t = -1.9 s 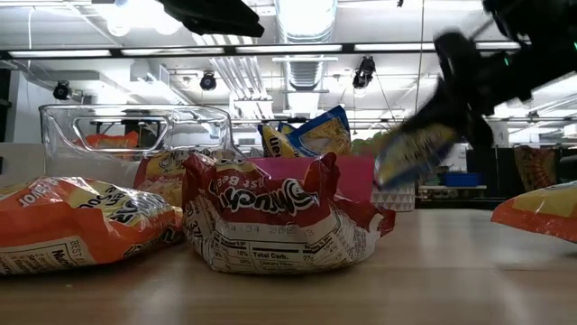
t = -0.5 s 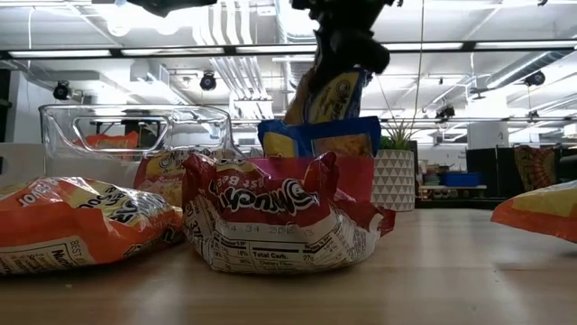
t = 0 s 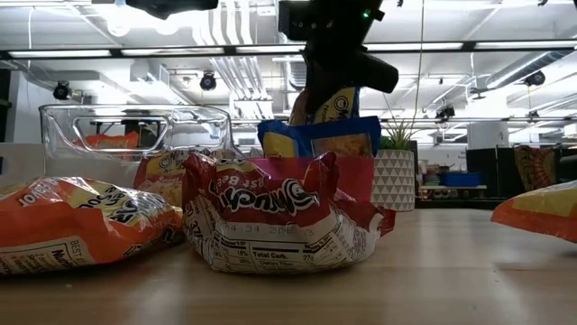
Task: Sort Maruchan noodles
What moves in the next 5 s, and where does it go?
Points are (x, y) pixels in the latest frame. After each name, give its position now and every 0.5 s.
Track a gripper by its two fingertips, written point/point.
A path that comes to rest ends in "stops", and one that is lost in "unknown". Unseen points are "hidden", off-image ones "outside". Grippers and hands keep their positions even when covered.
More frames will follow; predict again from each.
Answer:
blue ramen packet: (326, 124) (314, 143) (308, 144) (308, 152) hidden hidden hidden hidden hidden hidden hidden
robot's left gripper: (216, 3)/outside (216, 3)/outside (216, 3)/outside (216, 3)/outside (216, 3)/outside (216, 3)/outside (216, 3)/outside (216, 3)/outside outside outside outside
robot's right gripper: (309, 112)/(309, 112) (299, 114)/(296, 110) (290, 84)/(289, 82) (292, 143)/(292, 143) (296, 162)/(296, 162) (284, 138)/(284, 138) (297, 122)/(297, 122) (301, 171)/(301, 171) (310, 115)/(310, 115) (413, 22)/(412, 23) outside

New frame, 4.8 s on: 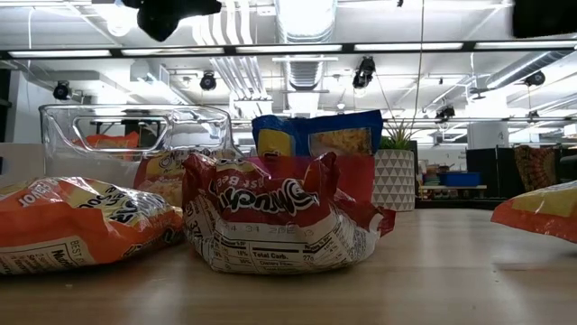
orange chicken ramen packet: (566, 213) (566, 213) (558, 214) (524, 205) (488, 171) (450, 110) (448, 101) (449, 99) (450, 98) (424, 63) (364, 31)
robot's left gripper: (218, 4)/outside outside outside outside outside outside outside (398, 41)/(415, 10) (423, 74)/(443, 51) (430, 53)/(431, 51) outside
robot's right gripper: (531, 20)/(531, 25) outside outside (550, 197)/(557, 208) (476, 127)/(476, 127) (441, 64)/(441, 64) (441, 56)/(441, 56) (444, 52)/(444, 52) (443, 51)/(443, 51) (438, 32)/(438, 32) outside

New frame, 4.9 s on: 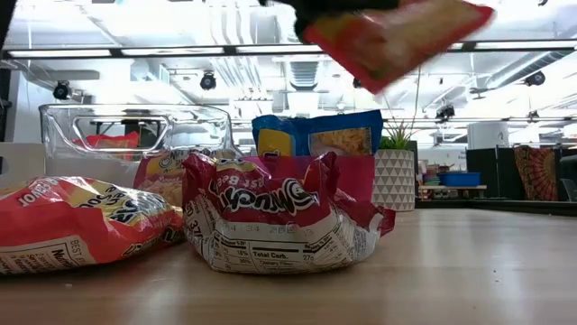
blue ramen packet: (316, 152) (316, 152) (316, 152) (316, 152) (316, 152) (317, 152) (319, 152) (322, 152) (330, 153) stops
orange chicken ramen packet: (398, 29) (227, 38) (102, 53) (47, 76) (58, 99) (60, 120) (47, 139) (35, 155) (30, 160) (20, 168) (18, 170)
clear plastic bin: (139, 168) (139, 168) (139, 168) (139, 168) (139, 168) (141, 168) (147, 167) (153, 167) (158, 167) stops
robot's left gripper: (387, 2)/(387, 1) (233, 16)/(233, 15) (89, 59)/(89, 58) (78, 73)/(78, 73) (88, 94)/(88, 94) (98, 123)/(98, 124) (106, 145)/(106, 145) (95, 144)/(100, 151) (137, 98)/(138, 103) (203, 21)/(198, 21) (204, 33)/(199, 33)
robot's right gripper: outside outside outside outside/(424, 3) outside/(424, 4) outside/(424, 4) outside/(424, 4) outside/(424, 4) outside/(428, 0) outside outside

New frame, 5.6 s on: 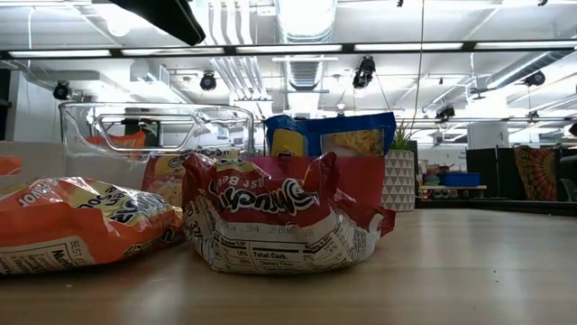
blue ramen packet: hidden hidden (511, 133) (416, 66) (373, 79) (339, 94) (316, 109) (308, 119) (316, 132) hidden hidden
robot's left gripper: (201, 38)/(197, 39) (205, 37)/(202, 38) (220, 36)/(217, 37) (267, 39)/(269, 38) (272, 109)/(277, 111) (273, 122)/(279, 124) (255, 83)/(261, 84) (263, 75)/(262, 72) (280, 125)/(282, 126) (277, 127)/(279, 127) (281, 97)/(283, 95)
robot's right gripper: outside outside (573, 106)/(573, 106) (425, 49)/(425, 49) (390, 85)/(390, 85) (339, 93)/(339, 93) (313, 116)/(313, 116) (318, 121)/(321, 115) (334, 98)/(335, 93) (319, 142)/(319, 142) (315, 131)/(315, 131)

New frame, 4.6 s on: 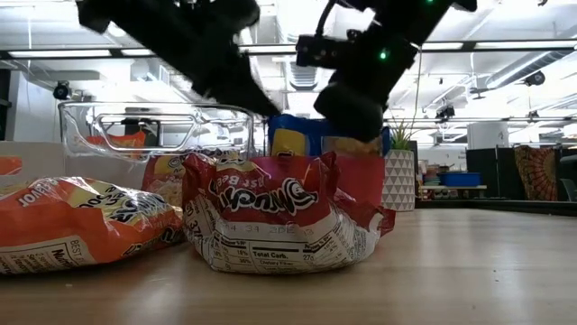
orange chicken ramen packet: (18, 170) (17, 170) (15, 170) (14, 170) (14, 170) (7, 170) stops
clear plastic bin: (158, 167) (155, 167) (153, 167) (151, 167) (151, 167) (144, 167) stops
robot's left gripper: (277, 114)/(279, 113) (285, 105)/(287, 104) (278, 135)/(282, 136) (281, 126)/(284, 125) (283, 129)/(286, 130) (271, 144)/(274, 145) (268, 67)/(269, 63) outside outside stops
robot's right gripper: (321, 155)/(321, 155) (322, 116)/(322, 116) (379, 133)/(379, 133) (326, 138)/(326, 138) (331, 161)/(331, 161) (334, 146)/(334, 146) (298, 84)/(298, 84) (270, 151)/(270, 151) (271, 119)/(271, 119) (271, 136)/(271, 136) (270, 140)/(270, 140)

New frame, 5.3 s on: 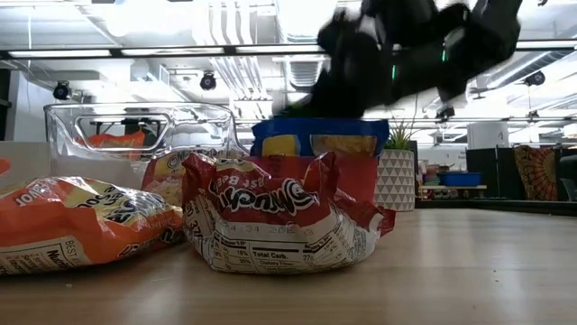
orange chicken ramen packet: (72, 225) (72, 225) (72, 225) (72, 225) (72, 194) (72, 155) (60, 193) (51, 229) (50, 229) (42, 233) (40, 229)
robot's left gripper: outside outside (98, 59)/(75, 40) (63, 154)/outside (43, 210)/outside (20, 153)/(19, 153) outside outside (13, 90)/outside outside outside
robot's right gripper: (270, 127)/(270, 127) outside outside outside outside outside outside outside outside stops

